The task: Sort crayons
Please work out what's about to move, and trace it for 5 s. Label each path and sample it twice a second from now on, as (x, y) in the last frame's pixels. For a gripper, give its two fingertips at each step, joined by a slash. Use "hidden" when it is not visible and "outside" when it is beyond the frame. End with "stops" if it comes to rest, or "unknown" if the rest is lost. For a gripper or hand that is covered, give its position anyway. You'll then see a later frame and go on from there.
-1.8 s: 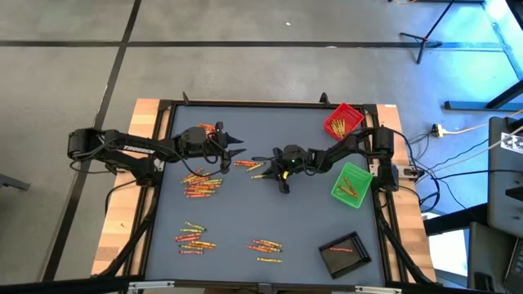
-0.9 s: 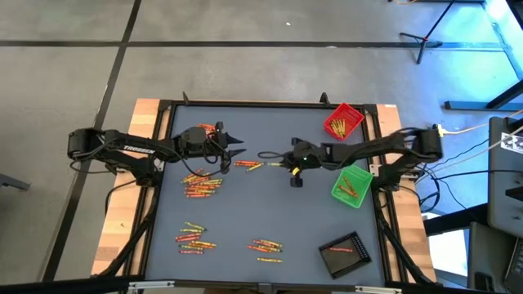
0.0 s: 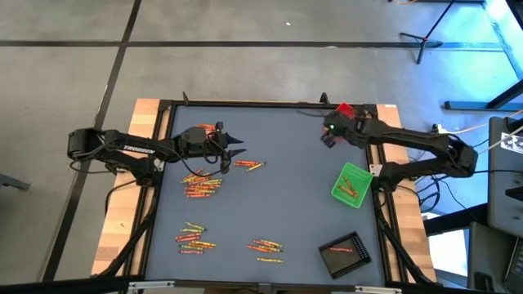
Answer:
yellow crayon: (333, 124) (344, 119) stops
yellow crayon: (256, 167) (256, 167) (256, 167) (256, 167) (256, 167) (256, 167) (256, 167) (256, 167) (260, 176) (280, 158) (316, 133)
robot's right gripper: (336, 122)/(338, 121) (347, 119)/(348, 118) (344, 121)/(351, 117) (295, 136)/(298, 130) (271, 156)/(273, 145) (261, 168)/(261, 158) (262, 170)/(261, 163) (263, 169)/(262, 169) (265, 175)/(265, 174) (283, 161)/(283, 160) (323, 132)/(324, 131)

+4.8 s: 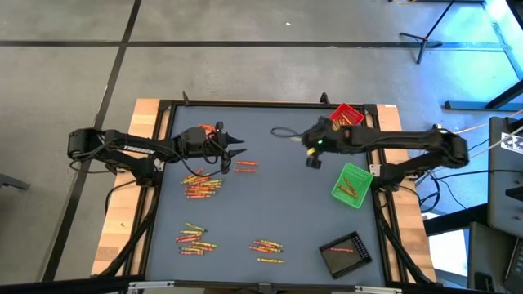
yellow crayon: (302, 140) (337, 123) (337, 125) stops
orange crayon: (247, 163) (247, 163) (247, 163) (247, 163) (247, 163) (247, 163) (247, 163) (247, 163) (250, 160) (254, 158) (284, 165)
robot's right gripper: (306, 142)/(306, 141) (341, 126)/(342, 125) (346, 126)/(349, 124) (310, 131)/(315, 124) (281, 152)/(283, 142) (262, 164)/(263, 153) (254, 168)/(255, 158) (252, 169)/(253, 160) (254, 165)/(254, 164) (257, 160)/(257, 159) (279, 164)/(279, 162)

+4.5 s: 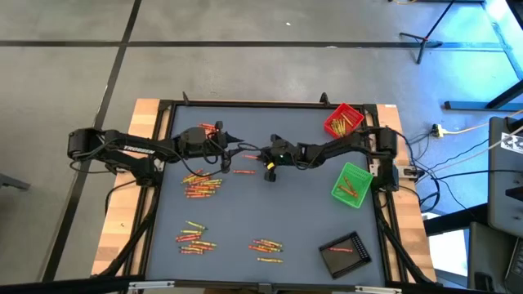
orange crayon: (254, 158) (284, 165) (315, 172) (345, 179) (348, 189) stops
robot's right gripper: (257, 160)/(257, 159) (279, 164)/(279, 162) (314, 171)/(314, 170) (349, 180)/(350, 179) (361, 186)/(362, 185) (332, 182)/(338, 173) (287, 176)/(289, 164) (258, 173)/(259, 163) (248, 176)/(249, 166) (249, 177)/(250, 169) (250, 171)/(250, 171)

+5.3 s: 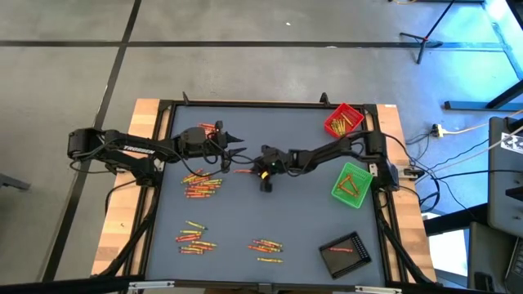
orange crayon: (245, 171) (259, 171) (285, 177) (322, 181) (346, 182) (350, 189) (348, 190) hidden hidden hidden hidden
robot's left gripper: (245, 141)/(246, 148) (245, 142)/(246, 148) (245, 142)/(246, 148) (245, 142)/(246, 148) (245, 142)/(246, 148) (245, 141)/(246, 148) (245, 141)/(246, 148) (246, 142)/(247, 148) (248, 159)/(247, 166) (248, 169)/(247, 176) (245, 171)/(245, 178)
robot's right gripper: (252, 171)/(252, 170) (262, 170)/(262, 170) (288, 177)/(288, 176) (329, 186)/(329, 185) (352, 187)/(352, 186) (357, 192)/(358, 191) (353, 194)/(358, 188) (335, 192)/(338, 182) (306, 206)/(307, 195) (283, 225)/(282, 216) (279, 244)/(277, 236)

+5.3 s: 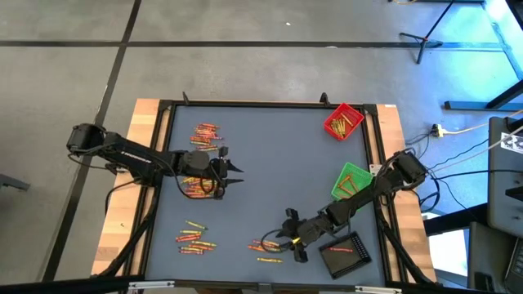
yellow crayon: (270, 243) (270, 243) (271, 241) (271, 233) (277, 212) (304, 175) (331, 138) (338, 126) (338, 125) hidden hidden
robot's left gripper: (245, 173)/(244, 180) (245, 176)/(243, 183) (245, 176)/(243, 183) (245, 176)/(243, 183) (245, 176)/(243, 183) (245, 176)/(243, 183) (245, 175)/(244, 182) (245, 175)/(245, 182) (245, 176)/(244, 183) (245, 176)/(244, 183) (253, 194)/(251, 201)
robot's right gripper: (278, 247)/(276, 238) (277, 245)/(277, 237) (277, 241)/(277, 234) (275, 232)/(275, 231) (275, 213)/(275, 213) (304, 163)/(305, 162) (339, 134)/(339, 134) (347, 130)/(348, 130) (346, 131)/(347, 131) (338, 133)/(346, 128) (302, 158)/(307, 149)

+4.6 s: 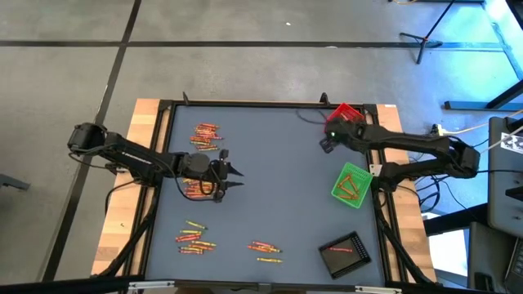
red crayon: (264, 244) (264, 244) (264, 244) (264, 244) (265, 242) (267, 238) (272, 233) (276, 228) (280, 226) stops
robot's left gripper: (245, 177)/(244, 184) (254, 202)/(252, 209) (260, 230)/(257, 237) (257, 238)/(255, 245) (258, 234)/(256, 240) (261, 232)/(260, 234) (261, 231)/(261, 231) (265, 222)/(265, 222) (273, 225)/(273, 225) stops
robot's right gripper: (330, 133)/(338, 127) (298, 168)/(302, 159) (282, 195)/(284, 183) (283, 206)/(284, 194) (283, 207)/(284, 195) (283, 207)/(284, 195) (283, 209)/(284, 197) (299, 219)/(299, 206) (288, 230)/(286, 216) (283, 234)/(281, 220) (282, 228)/(282, 226)

